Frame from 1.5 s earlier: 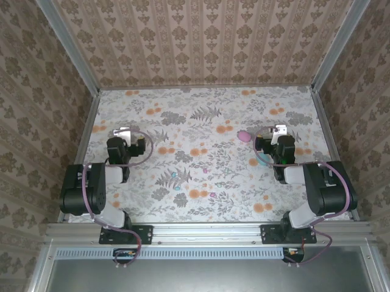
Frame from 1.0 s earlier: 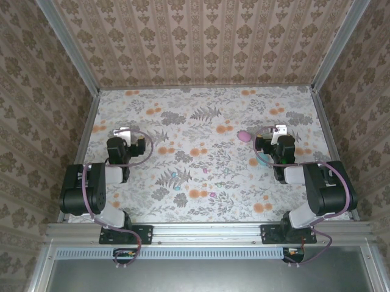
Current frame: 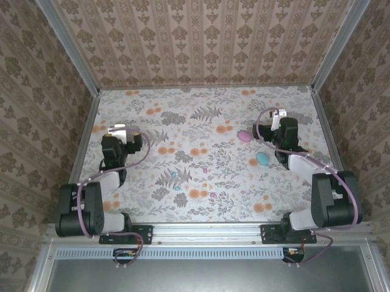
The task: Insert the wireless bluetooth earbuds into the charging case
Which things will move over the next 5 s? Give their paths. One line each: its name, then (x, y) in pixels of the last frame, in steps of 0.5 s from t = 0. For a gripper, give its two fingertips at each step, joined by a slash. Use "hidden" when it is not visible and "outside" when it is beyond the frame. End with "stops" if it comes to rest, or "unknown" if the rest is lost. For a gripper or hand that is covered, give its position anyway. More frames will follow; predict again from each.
pink charging case: (244, 136) (244, 136) (244, 136) (244, 136) (244, 136) (244, 136) (244, 136) (244, 136) (244, 136) (238, 138) (229, 142)
robot's left gripper: (114, 134)/(136, 133) (113, 136)/(133, 130) (125, 138)/(143, 133) (129, 140)/(146, 135) stops
robot's right gripper: (257, 125)/(278, 124) (251, 133)/(266, 127) (250, 142)/(259, 134) (247, 144)/(255, 135) (244, 152)/(251, 142) (247, 145)/(254, 135) (243, 146)/(249, 137) (243, 145)/(248, 137) (243, 145)/(248, 137) (241, 144)/(244, 138) (229, 150)/(231, 142)

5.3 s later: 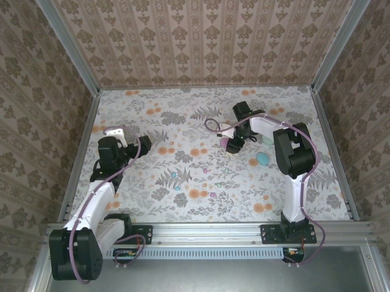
pink charging case: (227, 144) (219, 137) (211, 133) (208, 132) (207, 131) (204, 128) (198, 118) (198, 114) stops
robot's left gripper: (128, 142)/(146, 138) (128, 142)/(147, 138) (164, 126)/(177, 125) (191, 124)/(203, 124) (200, 127)/(208, 127) (203, 125)/(205, 125) (195, 117)/(196, 115) (194, 114)/(195, 112) stops
robot's right gripper: (228, 150)/(230, 141) (227, 147)/(228, 141) (211, 139)/(212, 132) (207, 137)/(209, 129) (205, 135)/(207, 127) (206, 136)/(210, 124) (212, 128)/(218, 117) (202, 121)/(206, 108) (198, 121)/(202, 107) stops

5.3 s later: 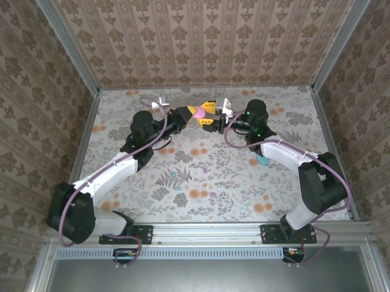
pink charging case: (198, 113) (198, 113) (198, 112) (197, 112) (198, 113) (199, 114) (200, 116) (199, 121) stops
robot's left gripper: (194, 112)/(195, 110) (194, 112)/(195, 110) (194, 112)/(195, 110) (194, 111)/(195, 110) (193, 113)/(195, 109) (177, 112)/(190, 119) (187, 121)/(193, 135) (193, 121)/(196, 136) (197, 121)/(200, 133) (198, 121)/(200, 130) (198, 120)/(200, 130)
robot's right gripper: (197, 119)/(200, 108) (198, 120)/(202, 107) (198, 118)/(202, 106) (198, 118)/(201, 107) (198, 117)/(200, 109) (203, 117)/(204, 110) (204, 120)/(204, 113) (203, 125)/(203, 117) stops

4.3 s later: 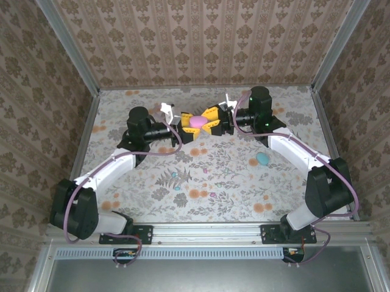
pink charging case: (198, 122) (198, 121) (198, 121) (199, 120) (199, 120) (200, 120) (201, 120) (201, 119) (201, 117) (198, 115) (196, 114)
robot's right gripper: (202, 126)/(202, 118) (202, 126)/(202, 117) (202, 126)/(202, 117) (202, 126)/(202, 116) (204, 126)/(205, 112) (205, 126)/(207, 113) (205, 126)/(207, 113) (205, 123)/(207, 110) (203, 111)/(208, 102) (205, 112)/(210, 111) (202, 115)/(206, 118)

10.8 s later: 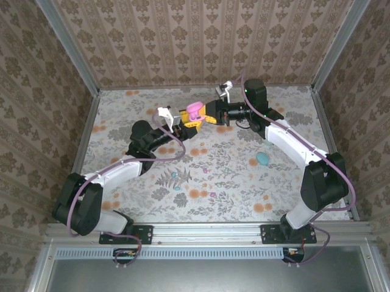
pink charging case: (195, 111) (195, 114) (187, 118) (175, 123) (167, 128) (163, 131) (163, 132) (163, 132) (163, 132) (165, 131) (166, 130)
pink earbud: (205, 171) (205, 171) (205, 171) (205, 171) (205, 171) (205, 171) (205, 171) (205, 171) (205, 169) (204, 157) (202, 145)
robot's left gripper: (197, 115)/(201, 121) (196, 117)/(200, 123) (187, 120)/(191, 126) (175, 127)/(180, 132) (167, 131)/(172, 137) stops
robot's right gripper: (199, 113)/(200, 116) (207, 104)/(210, 110) (238, 108)/(250, 112) (222, 146)/(229, 147) (206, 164)/(212, 163) (204, 167)/(210, 166) (202, 169)/(208, 168) (203, 170)/(208, 169) (203, 171)/(208, 170) (205, 170)/(207, 170) (199, 144)/(201, 145)

